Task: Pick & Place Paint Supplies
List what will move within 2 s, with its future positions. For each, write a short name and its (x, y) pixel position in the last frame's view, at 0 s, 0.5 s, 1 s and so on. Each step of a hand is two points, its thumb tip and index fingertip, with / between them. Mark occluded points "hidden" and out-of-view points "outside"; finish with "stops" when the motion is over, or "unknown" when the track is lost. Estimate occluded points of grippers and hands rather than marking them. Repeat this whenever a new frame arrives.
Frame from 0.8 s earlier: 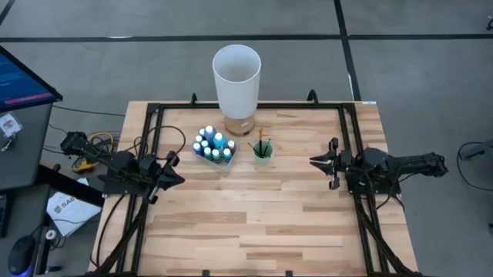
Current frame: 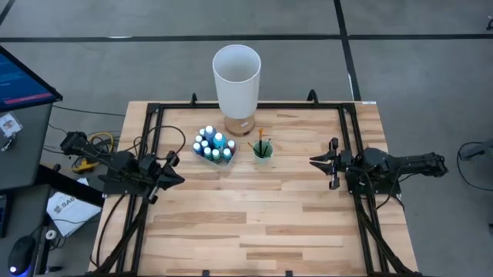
human hand: outside outside (4, 256)/(16, 253) (14, 244)/(27, 243) (15, 244)/(29, 244)

